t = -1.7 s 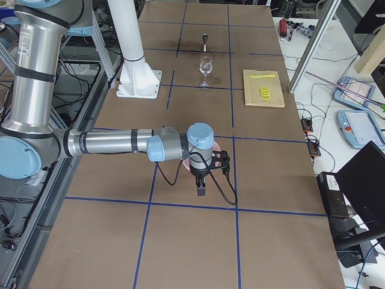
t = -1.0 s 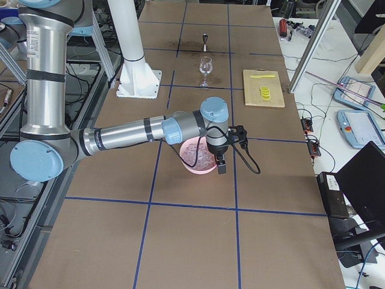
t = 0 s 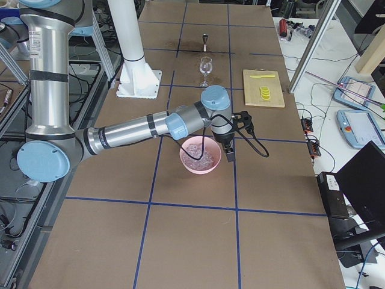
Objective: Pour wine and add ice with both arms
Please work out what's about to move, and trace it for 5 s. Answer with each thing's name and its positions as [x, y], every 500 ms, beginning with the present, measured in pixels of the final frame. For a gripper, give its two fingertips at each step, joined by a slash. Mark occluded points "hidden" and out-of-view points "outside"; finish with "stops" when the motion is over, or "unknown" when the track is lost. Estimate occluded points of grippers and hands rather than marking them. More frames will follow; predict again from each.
robot's left gripper: outside [232, 6]/[228, 10] [224, 18]/[222, 22] [213, 29]/[211, 34] [208, 34]/[206, 41] [207, 39]/[205, 46] [207, 43]/[206, 48] stops

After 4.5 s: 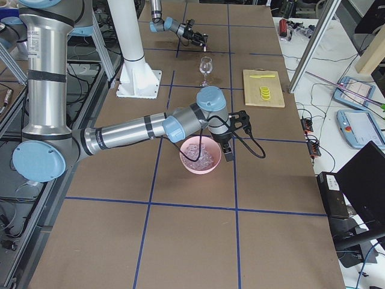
steel jigger: [205, 43] [205, 42] [205, 42] [205, 40] [204, 37] [200, 38] [198, 39] [202, 42] [206, 45] stops
robot's left gripper: [206, 44]/[205, 48] [206, 44]/[205, 47] [206, 45]/[205, 46] [206, 43]/[205, 45] [206, 39]/[205, 40] [202, 38]/[201, 40] [198, 42]/[196, 43] [203, 47]/[200, 48] [208, 50]/[205, 50] stops

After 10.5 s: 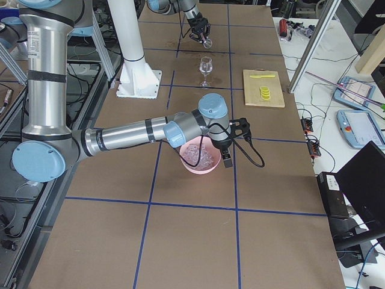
steel jigger: [206, 41] [209, 34] [212, 27] [215, 21] [214, 28] [213, 34] [209, 38] [207, 40] [206, 41] stops
robot's left gripper: [207, 44]/[204, 46] [211, 36]/[209, 38] [214, 27]/[213, 29] [216, 24]/[215, 26] [215, 30]/[215, 31] [214, 36]/[214, 37] [210, 41]/[210, 42] [208, 43]/[208, 44] [207, 44]/[207, 46] stops

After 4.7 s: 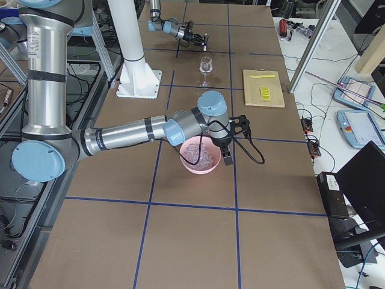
robot's left gripper: [206, 45]/[206, 46] [206, 45]/[206, 47] [205, 42]/[205, 48] [206, 37]/[205, 42] [207, 29]/[205, 34] [209, 24]/[206, 27] [220, 18]/[216, 24] [234, 7]/[230, 16] outside outside outside
robot's right gripper: [224, 144]/[229, 163] [224, 144]/[229, 163] [224, 144]/[229, 162] [224, 144]/[229, 162] [224, 144]/[229, 162] [224, 144]/[229, 162] [224, 144]/[229, 162] [224, 145]/[229, 163] [222, 146]/[227, 164] [222, 145]/[227, 163] [219, 134]/[223, 152]

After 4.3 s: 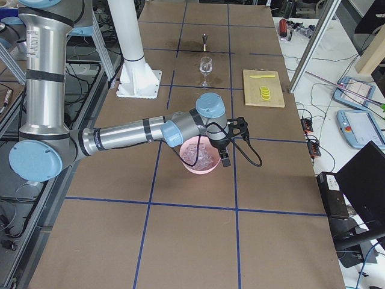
robot's right gripper: [222, 146]/[227, 164] [221, 141]/[226, 159] [214, 126]/[218, 142] [212, 124]/[215, 138] [204, 137]/[208, 150] [200, 147]/[204, 158] [198, 149]/[202, 160] [198, 152]/[201, 162] [198, 154]/[201, 163] [199, 155]/[200, 159] [200, 152]/[201, 155]

